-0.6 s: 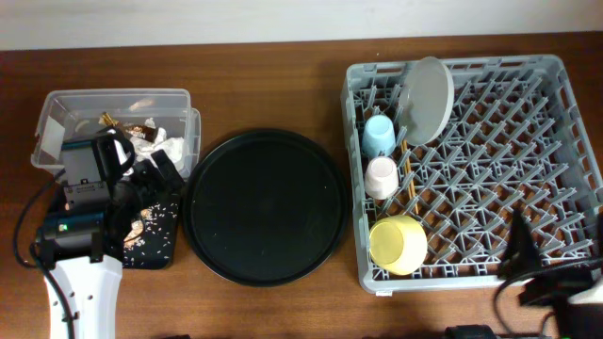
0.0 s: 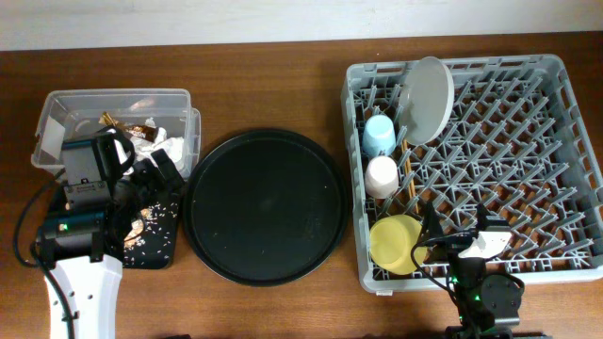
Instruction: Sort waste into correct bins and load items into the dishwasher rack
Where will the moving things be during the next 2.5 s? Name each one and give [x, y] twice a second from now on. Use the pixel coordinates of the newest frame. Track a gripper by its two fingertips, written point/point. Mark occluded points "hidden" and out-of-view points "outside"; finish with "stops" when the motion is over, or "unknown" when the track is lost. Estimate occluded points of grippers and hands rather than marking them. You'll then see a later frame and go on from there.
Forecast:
robot's left gripper: [125, 188]/[171, 163] [125, 188]/[171, 163] [111, 251]/[164, 229] [158, 217]/[202, 211] [158, 216]/[209, 216] [158, 216]/[209, 216]

